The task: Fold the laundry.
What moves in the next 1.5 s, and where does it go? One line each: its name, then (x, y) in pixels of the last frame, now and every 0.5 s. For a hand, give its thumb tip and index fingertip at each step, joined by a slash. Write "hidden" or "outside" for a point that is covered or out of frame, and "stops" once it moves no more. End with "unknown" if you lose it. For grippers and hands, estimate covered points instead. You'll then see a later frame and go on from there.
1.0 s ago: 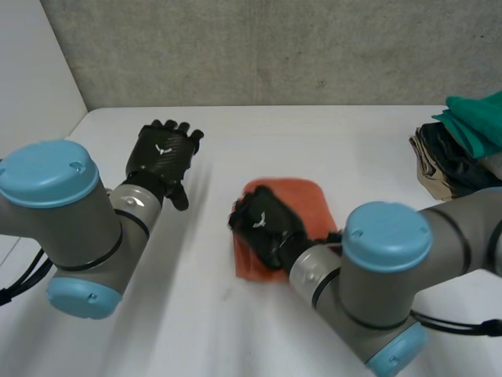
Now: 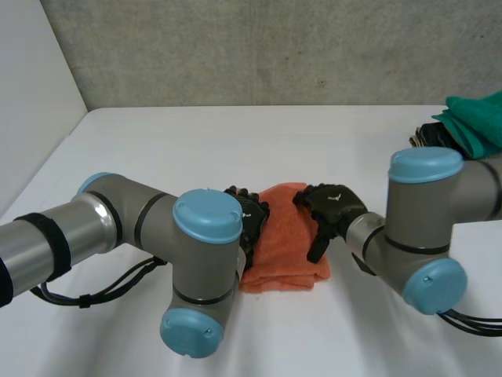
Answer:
orange towel: (278, 237) (277, 236) (275, 236) (269, 223)
left robot hand: (247, 265)/(266, 207) (243, 207)/(278, 130) (259, 211)/(307, 127) (260, 216)/(307, 134)
right robot hand: (312, 258)/(296, 200) (328, 252)/(305, 180) (290, 284)/(264, 218) (283, 258)/(261, 204)

